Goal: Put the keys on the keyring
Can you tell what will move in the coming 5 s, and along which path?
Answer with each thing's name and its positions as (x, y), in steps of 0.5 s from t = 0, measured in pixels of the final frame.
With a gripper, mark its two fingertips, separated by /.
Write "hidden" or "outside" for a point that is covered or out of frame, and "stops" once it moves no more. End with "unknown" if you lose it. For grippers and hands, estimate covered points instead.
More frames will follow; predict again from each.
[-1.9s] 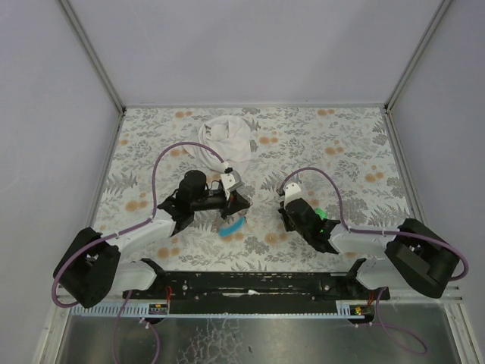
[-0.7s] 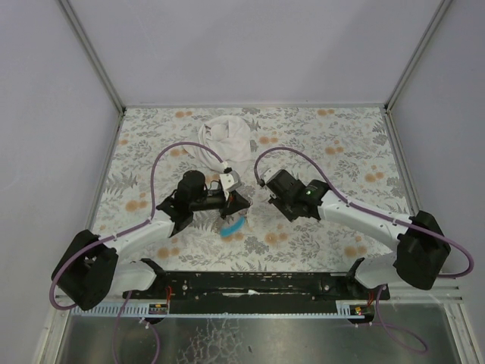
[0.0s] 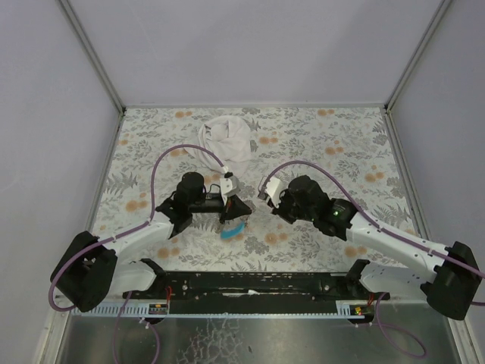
black-headed key: (273, 212) (265, 217) (261, 218) stops
robot's right gripper: (274, 208)/(274, 208) (266, 215)/(266, 215) (261, 217)/(261, 217) stops

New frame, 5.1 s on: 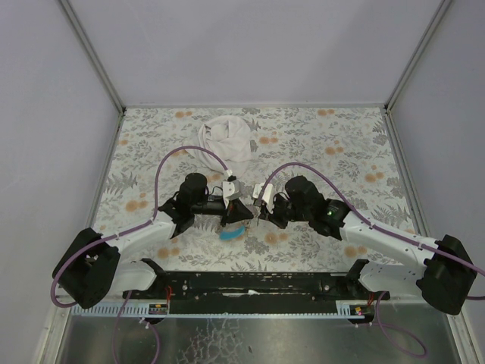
black-headed key: (259, 218) (258, 218) (260, 218) (262, 219) (262, 219) (261, 219) (260, 219) (260, 220) (259, 220) (260, 220) (254, 237)

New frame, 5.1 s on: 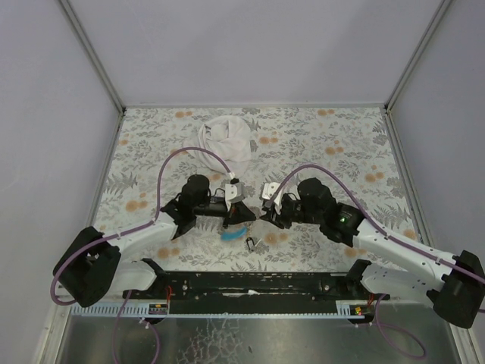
keyring with blue tag: (237, 225) (231, 217) (223, 215) (219, 215) (219, 215) (220, 215) (225, 217) (229, 219) (232, 223) (233, 226) (234, 227)
black-headed key: (252, 243) (249, 244) (249, 244) (249, 244) (249, 244) (248, 244) (253, 235) (258, 226) (260, 221) stops
robot's left gripper: (257, 217)/(257, 217) (247, 203)/(247, 203) (232, 193)/(232, 193) (230, 192)/(230, 192) (230, 193)/(230, 193) (231, 194)/(231, 194) (235, 195)/(235, 195) (240, 203)/(240, 203) (244, 213)/(244, 213) (247, 218)/(247, 218) (249, 218)/(249, 218)
robot's right gripper: (260, 217)/(262, 210) (261, 231)/(263, 224) (256, 247)/(256, 242) (252, 253)/(253, 248) (253, 254)/(253, 250) (253, 250)/(253, 250) (251, 234)/(251, 234) (257, 223)/(257, 223) (262, 213)/(262, 213) (257, 220)/(257, 220) (255, 218)/(255, 218)

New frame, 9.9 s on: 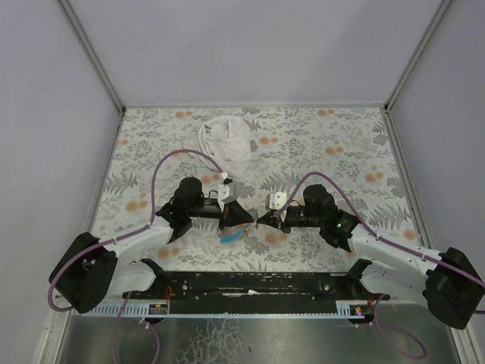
black-headed key: (257, 223) (258, 222) (258, 221) (258, 221) (257, 218) (255, 215) (254, 217) (252, 218) stops
robot's left gripper: (254, 220)/(254, 220) (255, 218)/(255, 219) (254, 217)/(254, 217) (255, 214)/(255, 214) (253, 209)/(253, 209) (253, 206)/(254, 206) (254, 207)/(254, 207) (255, 206)/(255, 207) (254, 207)/(254, 207) (251, 204)/(253, 208) (244, 195)/(249, 206)
robot's right gripper: (257, 220)/(257, 220) (258, 219)/(258, 219) (259, 218)/(259, 218) (258, 218)/(258, 218) (258, 215)/(258, 215) (257, 214)/(258, 211) (257, 214)/(258, 205) (257, 212)/(258, 208) (257, 211)/(257, 211) (256, 209)/(256, 209) (257, 205)/(257, 205)

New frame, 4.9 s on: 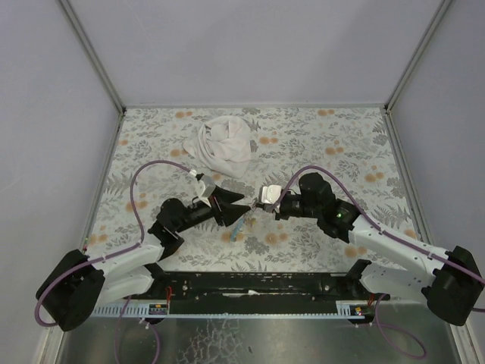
keyring with blue tag: (241, 223) (239, 227) (239, 229) (239, 228) (244, 226) (246, 225) (249, 224) (248, 225) stops
robot's left gripper: (245, 196)/(250, 205) (248, 200)/(251, 212) (253, 208)/(253, 213) (254, 213)/(254, 213) (252, 205)/(252, 205) (248, 202)/(248, 202) (242, 195)/(245, 198) (244, 195)/(250, 205) (246, 199)/(250, 211) (252, 209)/(253, 211) (253, 208)/(253, 208)

